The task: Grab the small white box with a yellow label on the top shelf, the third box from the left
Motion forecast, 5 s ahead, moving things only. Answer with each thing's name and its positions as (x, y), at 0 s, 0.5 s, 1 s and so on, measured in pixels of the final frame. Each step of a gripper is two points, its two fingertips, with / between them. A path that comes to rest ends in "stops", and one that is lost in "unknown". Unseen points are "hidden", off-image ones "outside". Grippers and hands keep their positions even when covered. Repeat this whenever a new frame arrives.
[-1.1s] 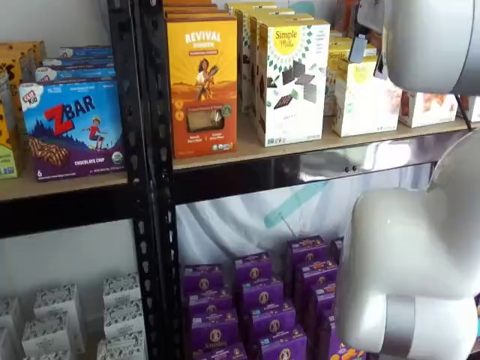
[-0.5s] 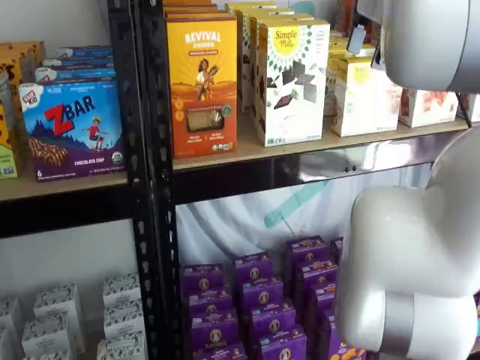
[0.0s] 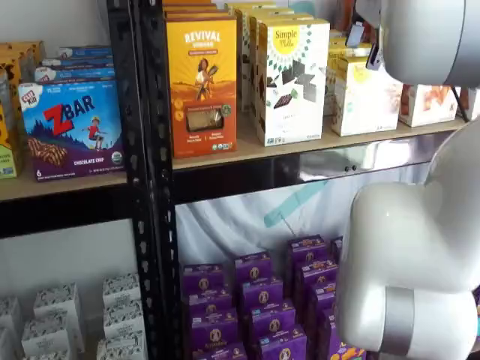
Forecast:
robot gripper: (352, 47)/(372, 69) (350, 54)/(371, 75) (351, 59)/(372, 80) (353, 61)/(375, 85) (352, 67)/(371, 92) (352, 71)/(367, 95) (355, 77)/(366, 95) (358, 81)/(365, 94) stops

